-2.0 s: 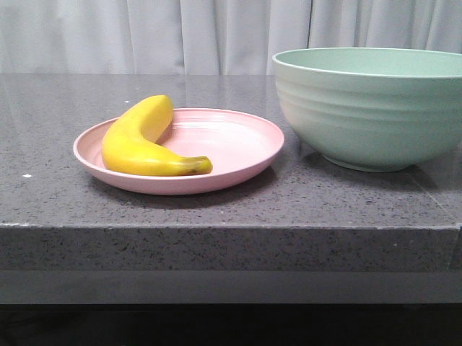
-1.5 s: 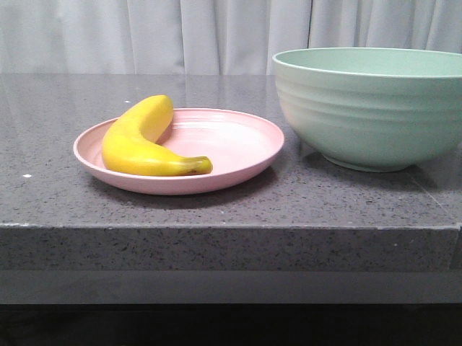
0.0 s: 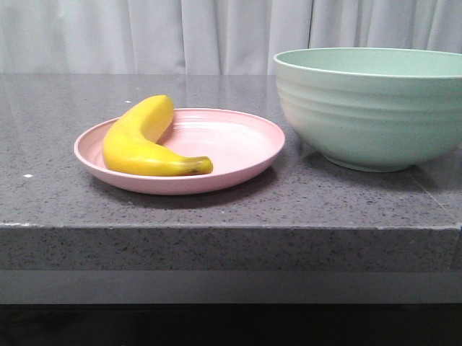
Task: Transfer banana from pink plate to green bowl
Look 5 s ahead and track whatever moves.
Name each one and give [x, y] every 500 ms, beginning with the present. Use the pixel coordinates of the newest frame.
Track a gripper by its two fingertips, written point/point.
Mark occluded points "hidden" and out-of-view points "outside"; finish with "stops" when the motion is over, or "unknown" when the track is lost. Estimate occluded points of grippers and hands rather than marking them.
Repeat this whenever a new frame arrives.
yellow banana: [144, 141] [144, 141] [144, 141] [144, 141] [144, 141] [144, 141] [151, 105] [162, 45] [158, 5] [153, 3] [154, 3]
pink plate: [179, 150] [179, 150] [179, 150] [179, 150] [179, 150] [179, 150] [178, 152] [177, 157] stops
robot's left gripper: outside outside outside outside/[11, 32] [94, 115]/[143, 113] [105, 139]/[151, 139] [118, 148]/[144, 148] [134, 105]/[157, 104] outside stops

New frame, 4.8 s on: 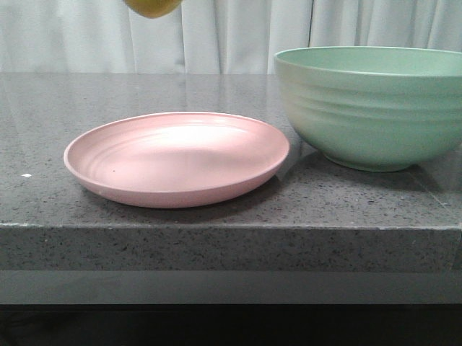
yellow banana: [153, 3] [156, 3] [286, 18] [365, 42] [358, 69] [356, 80] stops
robot's right gripper: outside outside outside outside [364, 1]/[385, 8] outside/[416, 1] outside outside outside outside outside

